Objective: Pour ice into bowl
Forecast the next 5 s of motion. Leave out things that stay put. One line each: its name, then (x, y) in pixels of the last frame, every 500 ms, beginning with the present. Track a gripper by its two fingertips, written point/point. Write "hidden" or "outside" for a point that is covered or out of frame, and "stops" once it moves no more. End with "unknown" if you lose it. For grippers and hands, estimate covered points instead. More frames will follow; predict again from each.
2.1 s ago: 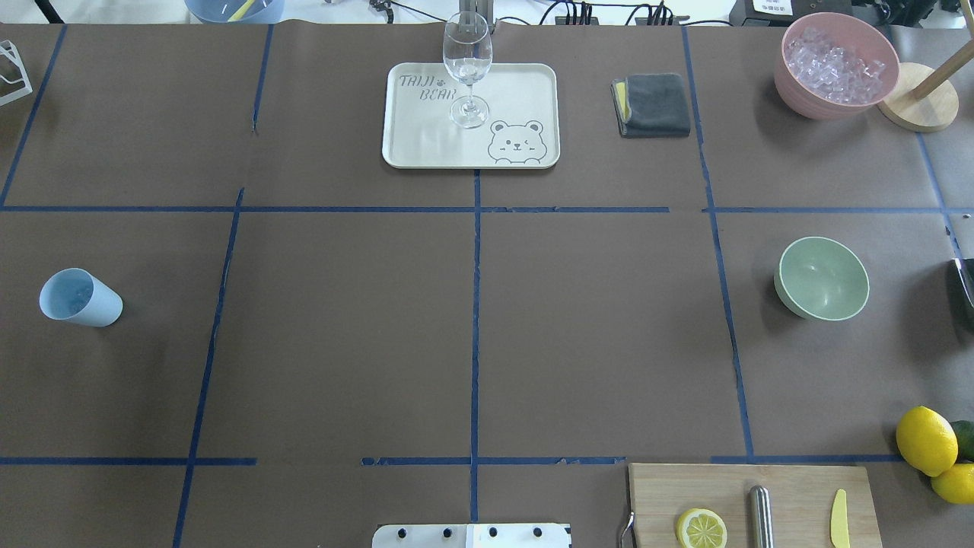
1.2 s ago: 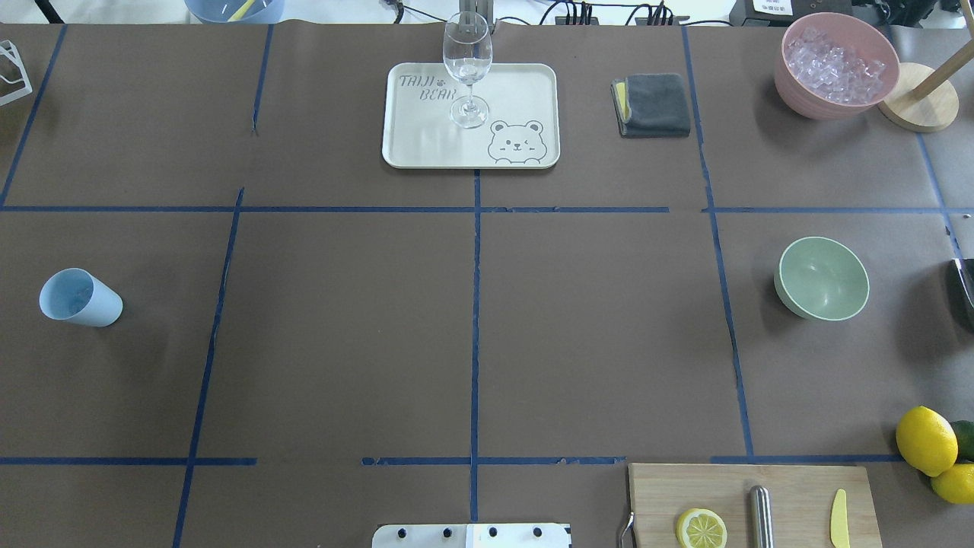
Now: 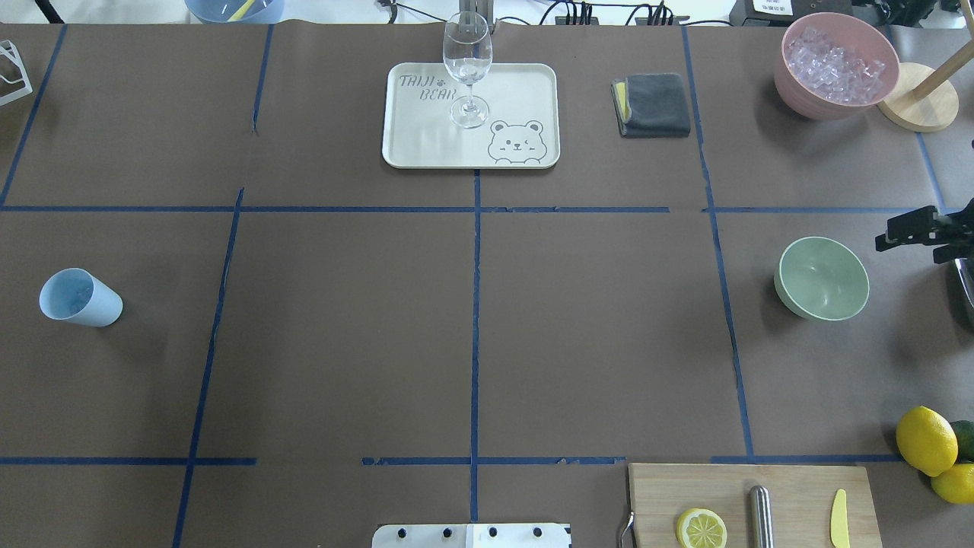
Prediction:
green bowl: (822, 279) (822, 279) (822, 280) (824, 288) (809, 281) (762, 250) (638, 212) (500, 228) (430, 251) (360, 274) (354, 281)
robot's left gripper: outside outside outside outside/(29, 260) outside/(41, 267) (17, 280)/(78, 281) outside/(55, 307) (0, 324)/(58, 322) (36, 320)/(91, 318) (48, 309)/(104, 306) (52, 305)/(108, 302)
robot's right gripper: (880, 245)/(934, 256) (844, 278)/(899, 285) (836, 297)/(888, 302) (839, 302)/(853, 303) (830, 295)/(833, 296) (798, 261)/(801, 262) (666, 237)/(669, 239) (526, 257)/(530, 259) (435, 283)/(438, 285) (398, 298)/(402, 299) (387, 304)/(391, 305)

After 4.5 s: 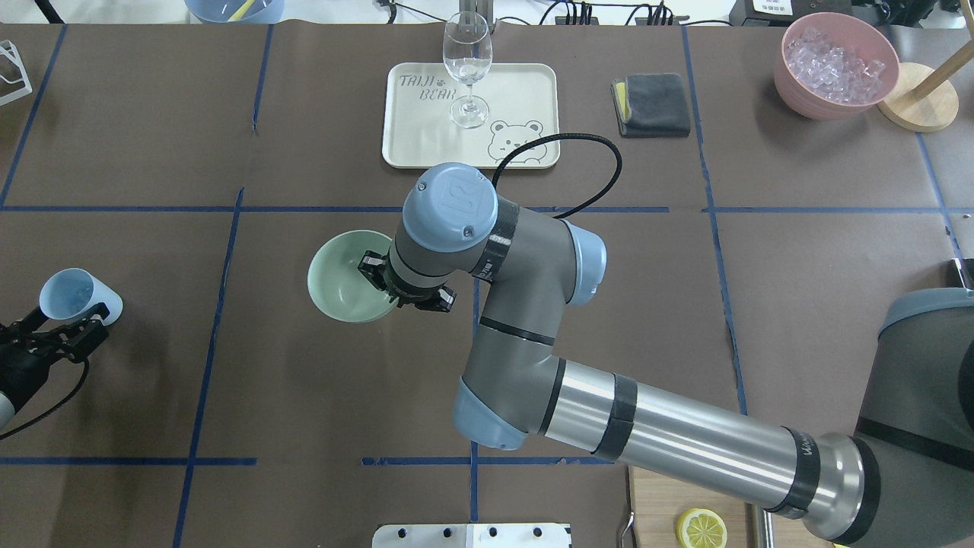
green bowl: (355, 276) (353, 282) (352, 288) (352, 295) stops
light blue cup: (81, 298) (81, 298) (81, 298) (81, 298) (81, 298) (82, 294) (85, 267) (103, 235) (154, 216) (186, 211) (211, 218)
clear ice cubes: hidden hidden hidden hidden hidden hidden hidden hidden (157, 223) (188, 218) (212, 225)
robot's left gripper: (48, 308)/(104, 306) (53, 304)/(109, 302) (58, 302)/(114, 300) (60, 297)/(116, 296) (59, 296)/(115, 295) (65, 293)/(112, 291) (62, 268)/(104, 268) (77, 231)/(121, 234) (136, 209)/(182, 219) (163, 204)/(209, 216) (196, 205)/(243, 217)
robot's right gripper: (396, 299)/(400, 300) (387, 304)/(391, 305) (390, 307)/(393, 308) (387, 316)/(391, 318) (365, 312)/(394, 324) (344, 291)/(399, 316) (356, 253)/(412, 282) (411, 227)/(468, 260) (446, 227)/(502, 261) (498, 244)/(552, 276) (518, 252)/(573, 283)

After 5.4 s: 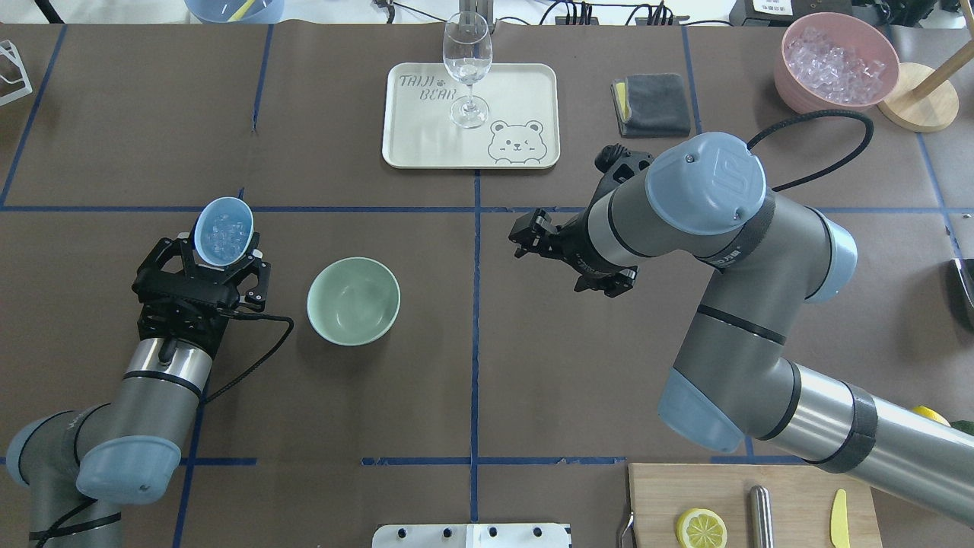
light blue cup: (225, 231) (239, 234) (232, 239) (254, 251) (257, 249) (251, 243) (251, 242) (251, 242) (252, 239) (264, 239) (269, 237)
clear ice cubes: (225, 237) (236, 239) hidden hidden hidden (306, 270) (356, 301) (357, 307) stops
robot's left gripper: (203, 221)/(252, 233) (215, 218)/(261, 238) (209, 215)/(247, 238) (240, 230)/(268, 252) (250, 229)/(266, 251) (249, 227)/(257, 248) (250, 227)/(254, 247) (250, 227)/(254, 247) (249, 222)/(254, 243) (256, 216)/(263, 241) (272, 218)/(280, 250)

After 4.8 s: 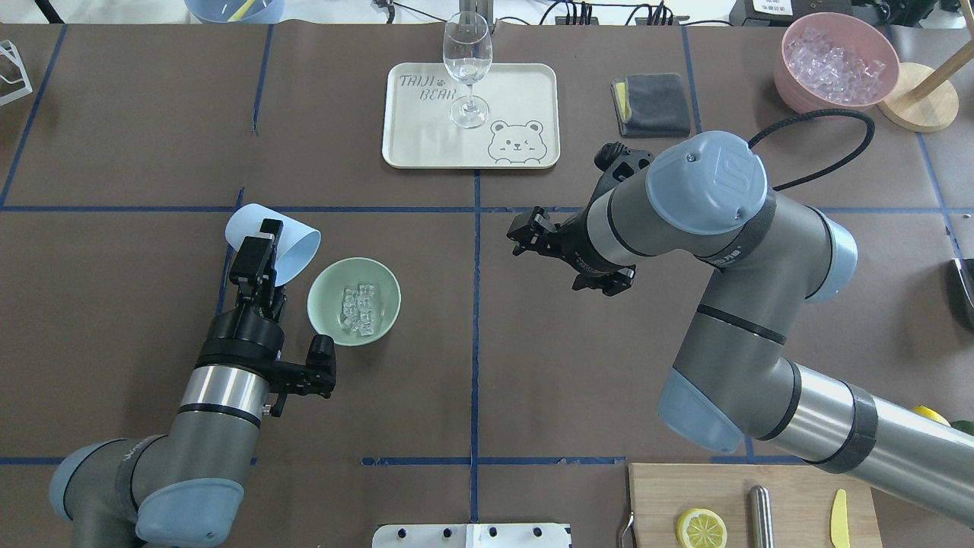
green bowl: (353, 301) (353, 301) (353, 301) (353, 301) (353, 301) (353, 301) (353, 301) (353, 301) (352, 301) (355, 289) (419, 262)
light blue cup: (274, 242) (253, 228) (195, 226) (137, 225) (94, 226) (78, 222) (78, 222) (78, 224) (79, 232) (79, 239) (79, 251)
clear ice cubes: (358, 309) (358, 309) (358, 309) (358, 309) (358, 309) hidden hidden (358, 309) (356, 309) (358, 302) (419, 275)
robot's left gripper: (271, 221)/(278, 250) (249, 202)/(261, 238) (181, 190)/(206, 228) (113, 199)/(155, 234) (77, 219)/(126, 240) (62, 218)/(110, 234) (62, 218)/(110, 234) (62, 219)/(110, 235) (64, 226)/(109, 238) (63, 234)/(107, 240) (72, 251)/(112, 250)
robot's right gripper: (518, 251)/(573, 282) (515, 254)/(570, 285) (471, 272)/(528, 301) (411, 289)/(469, 316) (346, 302)/(405, 328) (321, 306)/(378, 330) (350, 301)/(407, 319) (370, 303)/(424, 318) (387, 310)/(403, 315) (383, 304)/(385, 305) (418, 277)/(420, 278)

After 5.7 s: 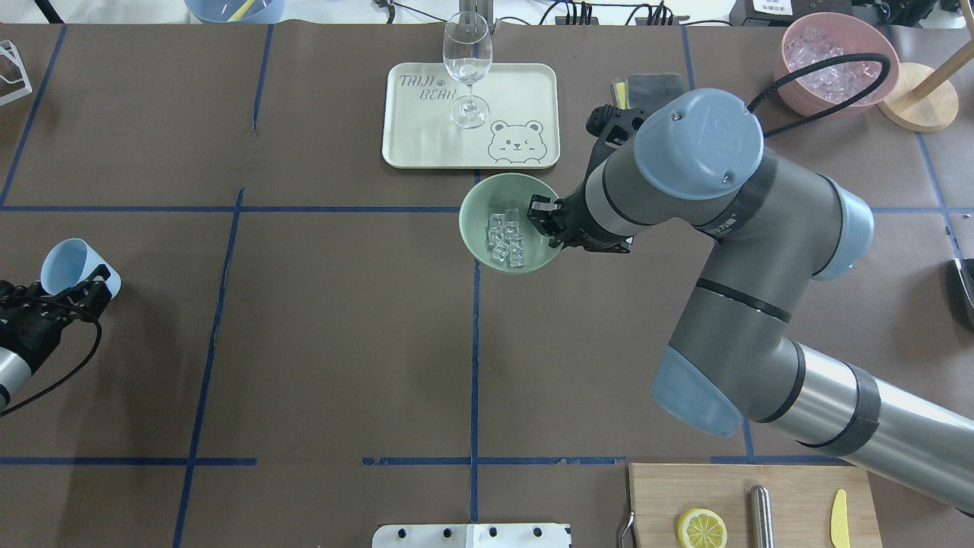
green bowl: (511, 222) (526, 214) (540, 205) (564, 213) (617, 240) (689, 275) (789, 289) (849, 286) (856, 290) stops
clear ice cubes: (505, 237) (518, 229) (531, 221) (555, 227) (608, 254) (676, 287) (770, 299) (828, 297) stops
robot's left gripper: (65, 269)/(105, 267) (63, 271)/(102, 270) (49, 276)/(105, 274) (46, 274)/(103, 274) (27, 264)/(89, 269) (15, 239)/(81, 250) outside/(65, 236) outside/(32, 219) outside/(6, 201) outside outside
robot's right gripper: (552, 241)/(555, 242) (581, 226)/(584, 227) (585, 223)/(588, 224) (596, 226)/(599, 227) (646, 250)/(649, 251) (725, 286)/(728, 286) (824, 299)/(827, 300) (882, 290)/(885, 291) (877, 285)/(900, 286) (911, 269)/(972, 266) outside

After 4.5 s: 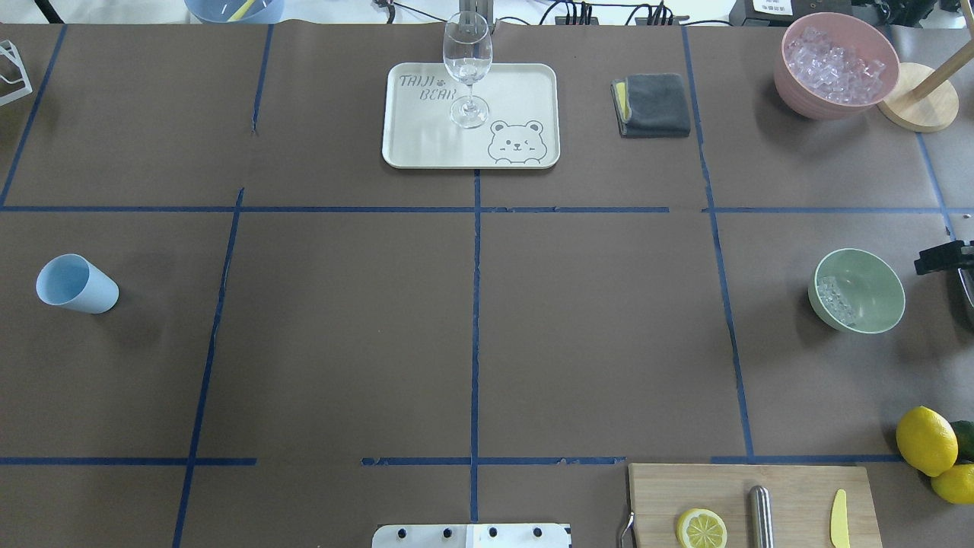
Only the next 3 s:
robot's right gripper: (918, 268)/outside outside outside outside outside stops

